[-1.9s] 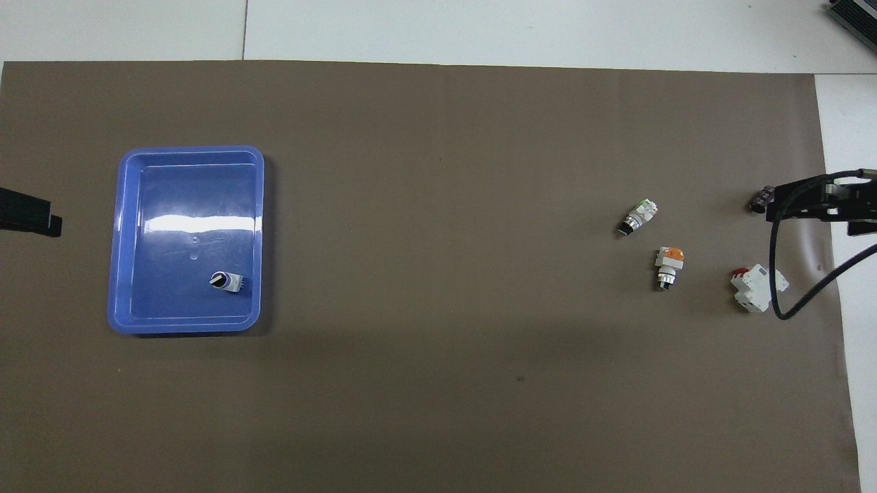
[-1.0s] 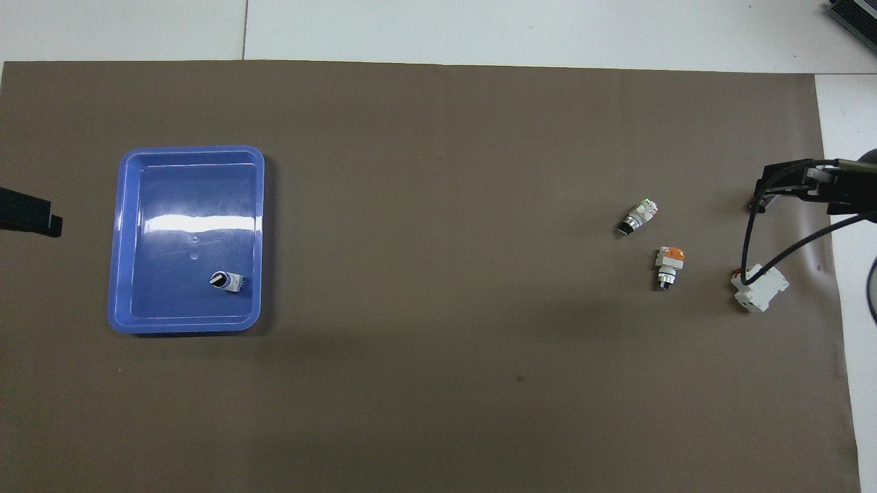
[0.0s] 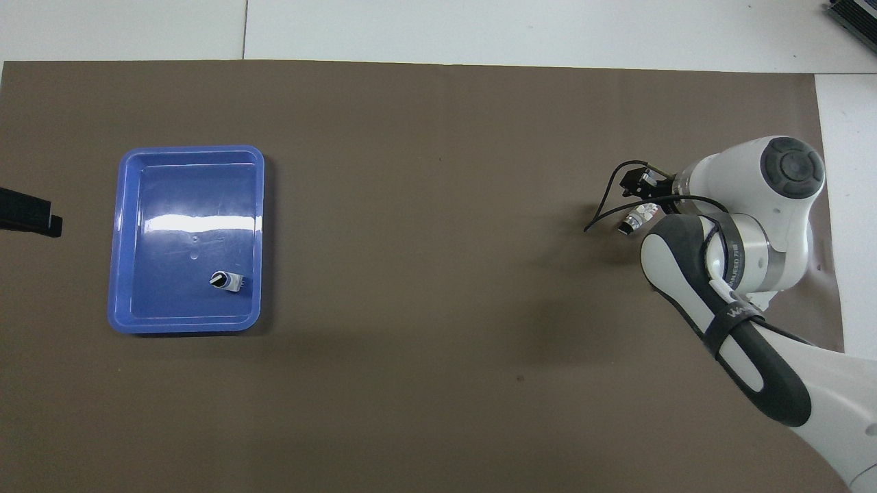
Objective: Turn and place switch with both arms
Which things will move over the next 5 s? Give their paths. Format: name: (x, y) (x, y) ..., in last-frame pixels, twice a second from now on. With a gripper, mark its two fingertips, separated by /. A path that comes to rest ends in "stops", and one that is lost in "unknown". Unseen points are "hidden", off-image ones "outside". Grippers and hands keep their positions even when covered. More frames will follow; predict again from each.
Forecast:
white selector switch with black knob: (637, 216) (637, 216) (639, 218) (632, 218) (585, 200) (550, 205) (524, 216) (446, 233) (387, 241) (349, 252) (334, 260)
robot's left gripper: (64, 227)/outside (64, 227)/outside (64, 227)/outside (63, 227)/outside (63, 227)/outside (63, 227)/outside (63, 227)/outside (63, 227)/outside (77, 234)/(1, 234) (192, 240)/(122, 252) (247, 208)/(193, 261)
robot's right gripper: (677, 219)/(636, 193) (671, 229)/(634, 204) (661, 224)/(642, 210) (642, 216)/(629, 205) (585, 203)/(575, 186) (542, 215)/(533, 192) (479, 242)/(472, 216) (419, 256)/(413, 229) (372, 262)/(369, 234) (334, 272)/(333, 244) (324, 274)/(323, 247)

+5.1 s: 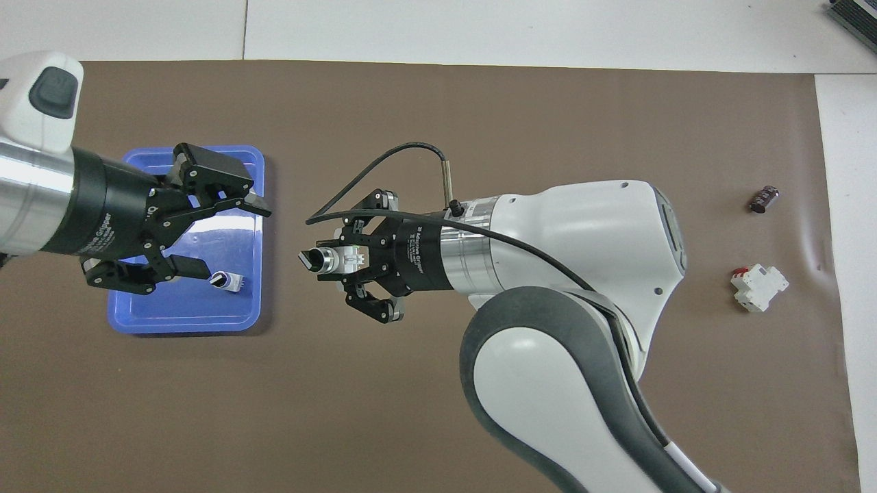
robot's left gripper: (265, 215)/(216, 268) (304, 233)/(271, 274) (308, 244)/(292, 265) (310, 257)/(307, 263) (310, 256)/(306, 262) (306, 264)/(300, 264) (301, 268)/(296, 265) stops

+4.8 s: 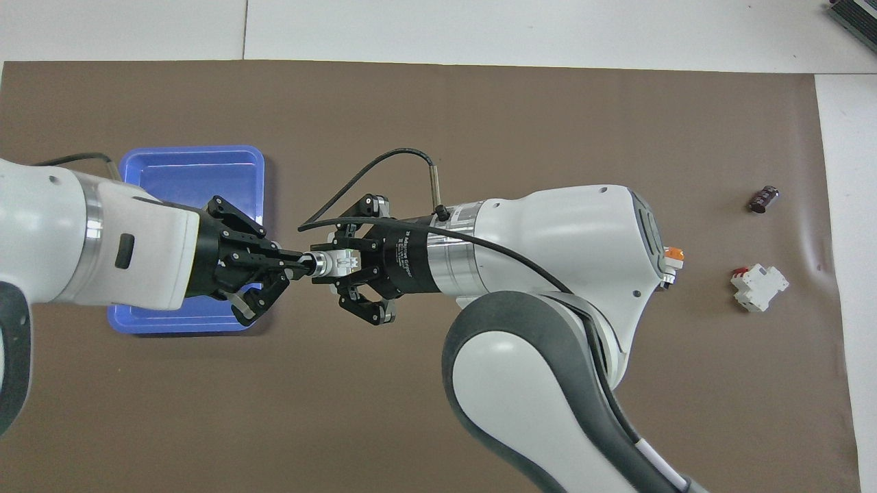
white selector switch with black knob: (327, 263) (320, 265) (282, 258) (235, 246) (193, 241) (181, 253) (189, 267) (195, 273) stops
robot's left gripper: (296, 270)/(294, 263) (293, 271)/(291, 265) (259, 264)/(257, 258) (232, 253)/(229, 247) (167, 246)/(164, 241) (164, 259)/(161, 255) (183, 273)/(180, 269) (190, 280)/(166, 254) (171, 280)/(117, 261) (113, 242)/(43, 226) (63, 232)/outside
robot's right gripper: (320, 277)/(318, 251) (317, 279)/(315, 253) (335, 279)/(331, 228) (415, 258)/(396, 187) (579, 215)/(529, 173) (750, 226)/(679, 206) (871, 244)/(786, 229) (850, 244)/(767, 231) stops

